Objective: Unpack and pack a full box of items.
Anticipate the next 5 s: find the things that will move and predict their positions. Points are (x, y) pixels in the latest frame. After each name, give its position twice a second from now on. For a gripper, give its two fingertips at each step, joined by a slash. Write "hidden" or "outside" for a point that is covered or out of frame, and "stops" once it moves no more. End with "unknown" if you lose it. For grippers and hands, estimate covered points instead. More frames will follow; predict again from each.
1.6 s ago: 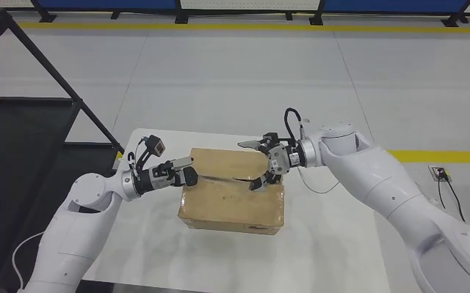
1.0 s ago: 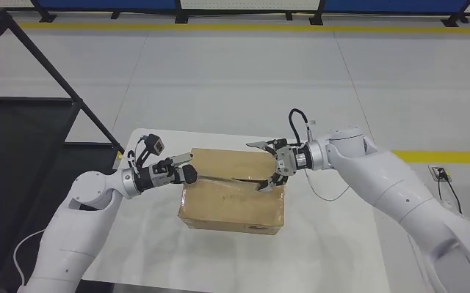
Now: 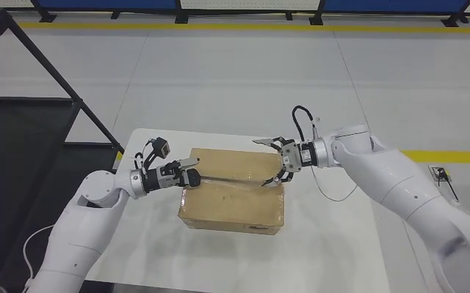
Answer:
robot's right gripper: (253, 138)/(263, 189) (259, 133)/(267, 181) (258, 134)/(265, 183) (260, 137)/(267, 186) (265, 141)/(271, 189) (267, 142)/(274, 190) (269, 141)/(275, 189) (275, 136)/(279, 183) (262, 128)/(267, 174) (249, 143)/(260, 185) (254, 155)/(269, 196)

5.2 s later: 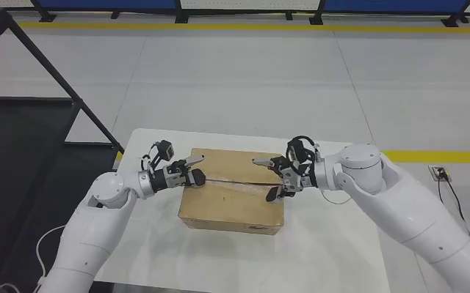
robot's left gripper: (204, 178)/(202, 155) (204, 178)/(202, 156) (205, 180)/(203, 159) (206, 181)/(205, 160) (205, 181)/(204, 160) (205, 180)/(202, 159) (205, 180)/(201, 160) (205, 181)/(202, 160) (204, 182)/(200, 161) (199, 182)/(193, 162) (206, 176)/(202, 155)
robot's right gripper: (253, 158)/(269, 198) (275, 160)/(286, 198) (278, 164)/(290, 199) (282, 180)/(291, 207) (279, 192)/(280, 194) (280, 181)/(280, 181) (285, 172)/(286, 172) (287, 183)/(287, 183) stops

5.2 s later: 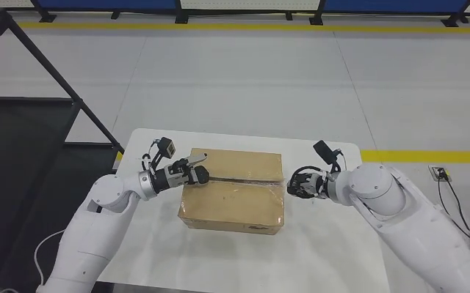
robot's left gripper: (207, 174)/(204, 153) (207, 176)/(207, 155) (209, 178)/(208, 156) (208, 177)/(207, 156) (208, 177)/(206, 155) (208, 176)/(205, 155) (193, 169)/(184, 149) (164, 169)/(142, 151) (149, 177)/(121, 161) (141, 185)/(110, 169) (143, 185)/(111, 169)
robot's right gripper: (287, 183)/(287, 183) (287, 183)/(287, 183) (283, 179)/(292, 187) (285, 162)/(295, 176) (272, 179)/(272, 179) (266, 178)/(266, 178) (251, 179)/(251, 179) (227, 178)/(227, 179) (202, 177)/(203, 177) (184, 177)/(185, 177) (181, 178)/(181, 178)

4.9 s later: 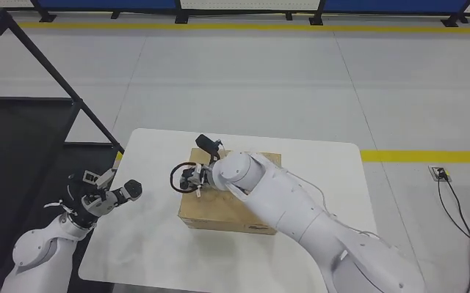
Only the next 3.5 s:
robot's left gripper: (141, 185)/(109, 170) (149, 182)/(119, 166) (157, 180)/(130, 163) (161, 179)/(136, 162) (162, 179)/(137, 161) stops
robot's right gripper: (180, 179)/(180, 179) (201, 176)/(202, 176) (229, 182)/(229, 182) (265, 180)/(265, 180) (276, 177)/(276, 177) (278, 185)/(278, 185) (286, 186)/(287, 186) (285, 186)/(285, 186)

